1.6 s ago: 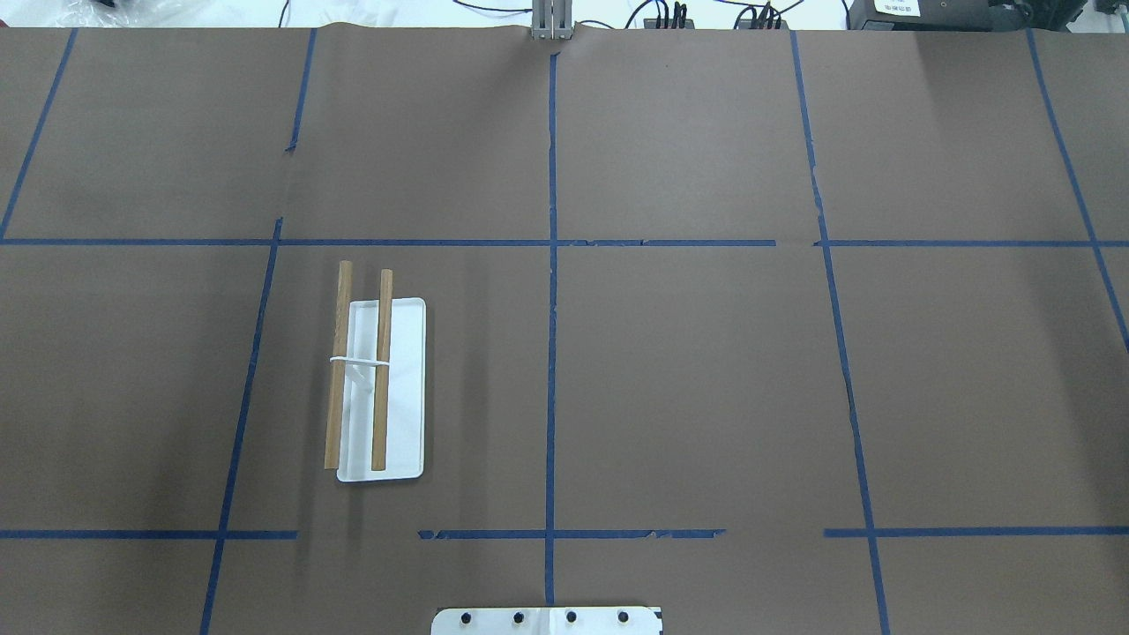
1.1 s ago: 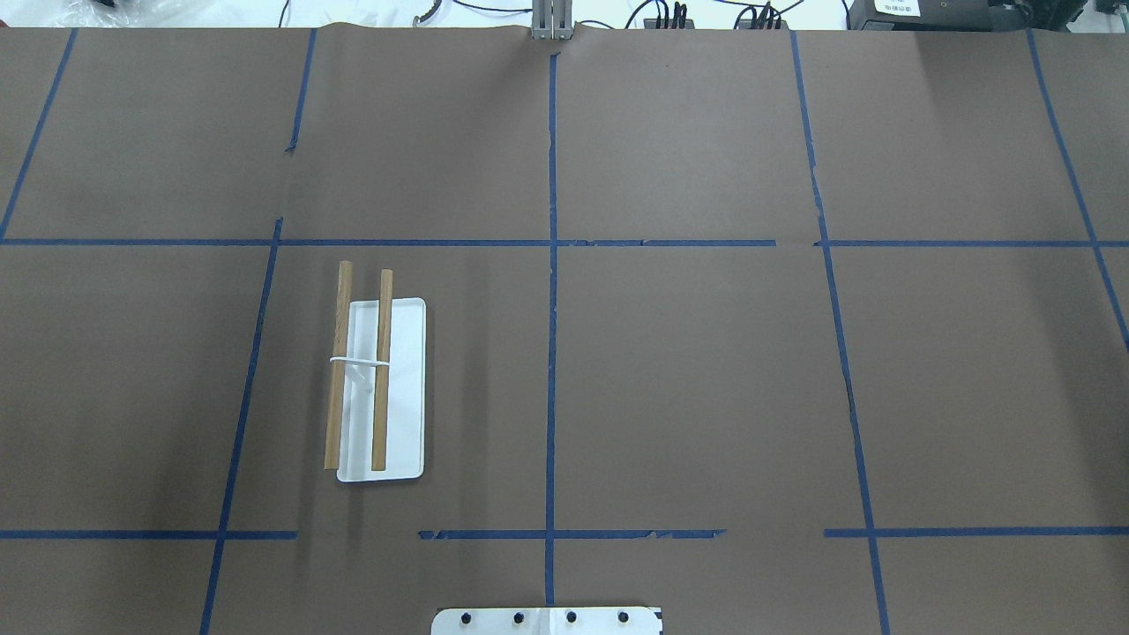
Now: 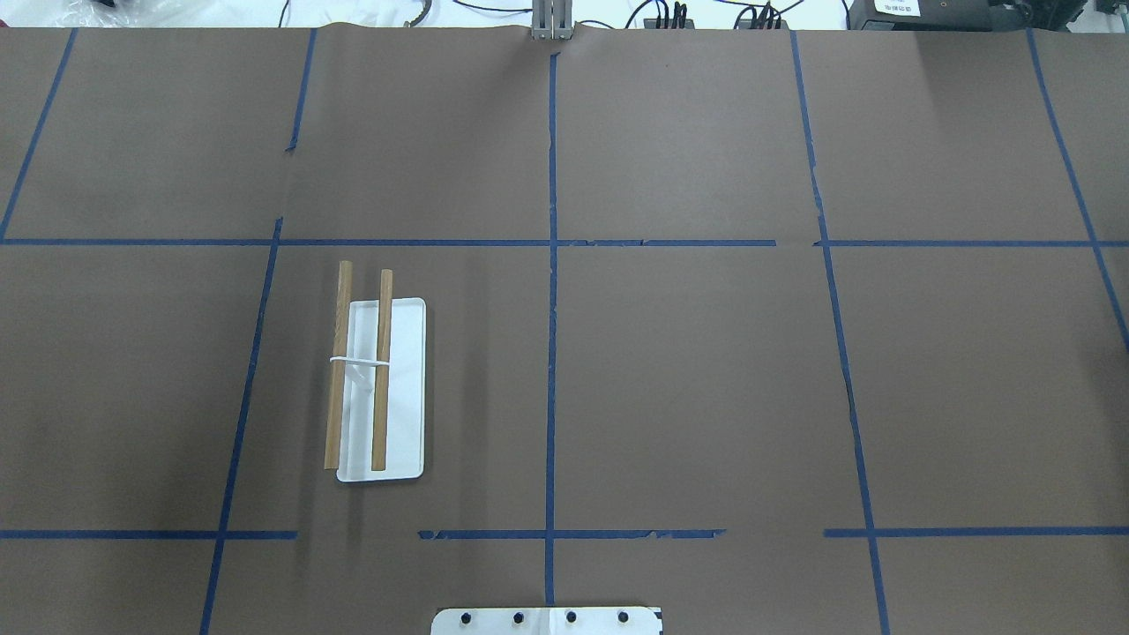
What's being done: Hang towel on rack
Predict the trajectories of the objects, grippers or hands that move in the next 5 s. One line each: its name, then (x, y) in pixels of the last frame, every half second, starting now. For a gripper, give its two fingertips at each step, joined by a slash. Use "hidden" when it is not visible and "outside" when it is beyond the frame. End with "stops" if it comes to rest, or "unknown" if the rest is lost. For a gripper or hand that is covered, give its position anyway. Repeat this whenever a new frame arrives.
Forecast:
purple towel: hidden hidden hidden hidden hidden (1105, 275) (1058, 141) (823, 128) (662, 169) (586, 190) (575, 191)
robot's left gripper: outside outside outside outside outside outside outside (76, 57)/(138, 39) (274, 106)/(325, 62) (417, 172)/(462, 105) (493, 202)/(538, 125)
robot's right gripper: outside outside outside outside outside outside (1085, 106)/(1090, 104) (838, 83)/(844, 82) (654, 146)/(660, 147) (593, 155)/(600, 156) (574, 166)/(581, 166)

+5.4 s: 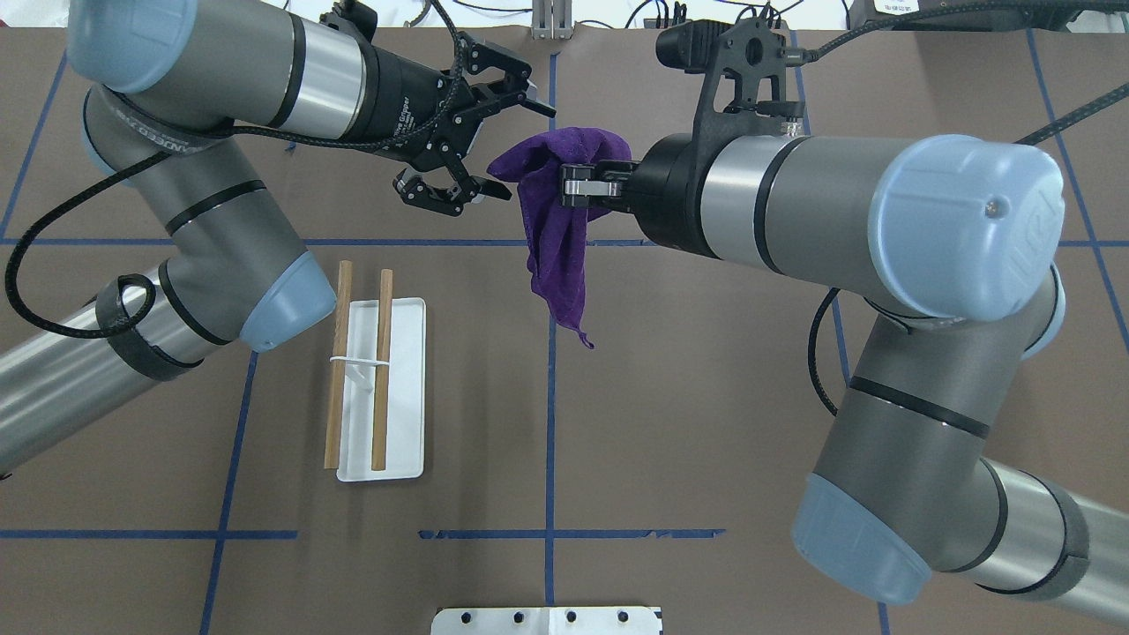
purple towel: (561, 208) (561, 210) (563, 212) (536, 211) (503, 214) (524, 222) (526, 221) (547, 277) (503, 333) (422, 348) (369, 346)
robot's left gripper: (508, 191)/(550, 114) (531, 171)/(549, 138) (538, 152)/(539, 150) (537, 151)/(538, 150) (533, 144)/(534, 143) (535, 141)/(536, 139) (546, 125)/(547, 123) (554, 202)/(555, 201) (484, 256)/(485, 255) (363, 278)/(364, 277) (219, 283)/(220, 282)
robot's right gripper: (563, 179)/(570, 179) (562, 181)/(569, 181) (565, 185)/(572, 185) (552, 190)/(580, 190) (546, 209)/(629, 212) (675, 287)/(766, 288) (811, 306)/(911, 290) (910, 297)/(1009, 265) (1004, 257)/(1096, 224) (1055, 239)/outside (1081, 234)/outside

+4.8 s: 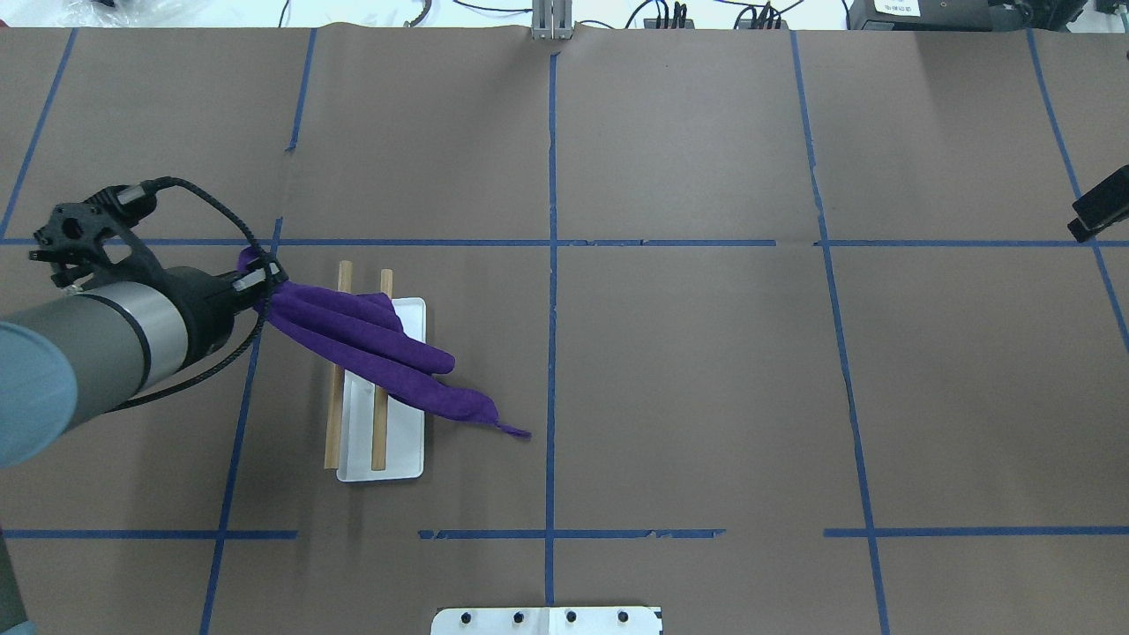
purple towel: (365, 342) (374, 349) (383, 357) stops
robot's left gripper: (274, 281)/(276, 280) (195, 285)/(197, 284) (168, 300)/(211, 287) (121, 293)/(208, 289) (28, 225)/(118, 244) outside outside outside outside stops
robot's right gripper: (1076, 236)/outside (1082, 231)/outside (1081, 224)/outside (1088, 227)/outside outside outside outside outside outside outside outside

